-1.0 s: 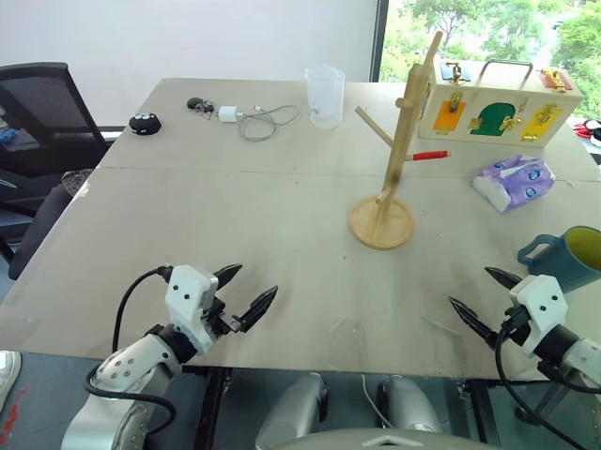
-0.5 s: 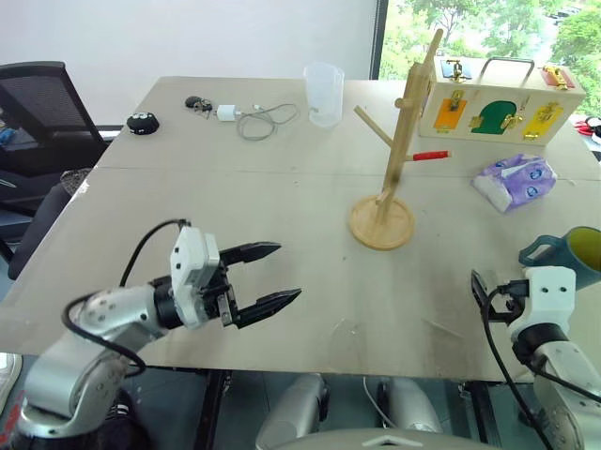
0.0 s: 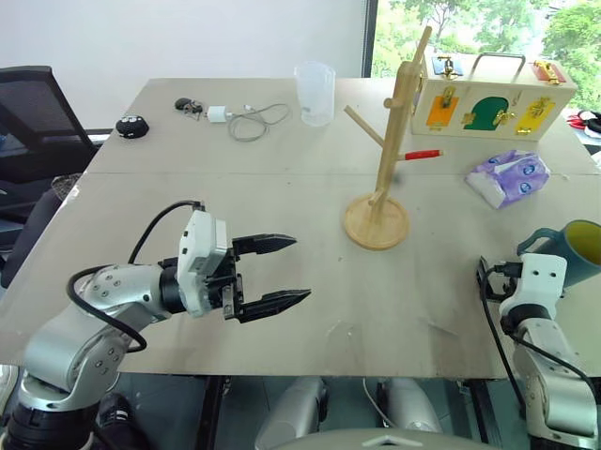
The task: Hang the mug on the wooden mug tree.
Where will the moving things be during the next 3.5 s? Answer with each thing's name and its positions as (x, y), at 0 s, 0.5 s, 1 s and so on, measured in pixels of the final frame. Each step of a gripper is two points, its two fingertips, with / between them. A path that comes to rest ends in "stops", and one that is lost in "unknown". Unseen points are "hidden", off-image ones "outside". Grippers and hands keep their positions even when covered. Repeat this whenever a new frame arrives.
teal mug with yellow interior: (568, 253) (571, 249) (570, 247) (546, 220) (492, 146) (458, 150) (436, 173) (427, 186)
left gripper: (297, 240)/(311, 292) (296, 245)/(311, 295) (293, 243)/(308, 296) (290, 241)/(305, 295) (280, 231)/(297, 285) (257, 220)/(278, 275) (247, 216)/(269, 271) (251, 218)/(271, 271)
right gripper: (482, 257)/(528, 253) (483, 237)/(531, 237) (494, 230)/(533, 232) (504, 219)/(516, 217) (449, 174)/(458, 169) (424, 182)/(433, 173) (415, 201)/(429, 173) (426, 205)/(444, 172)

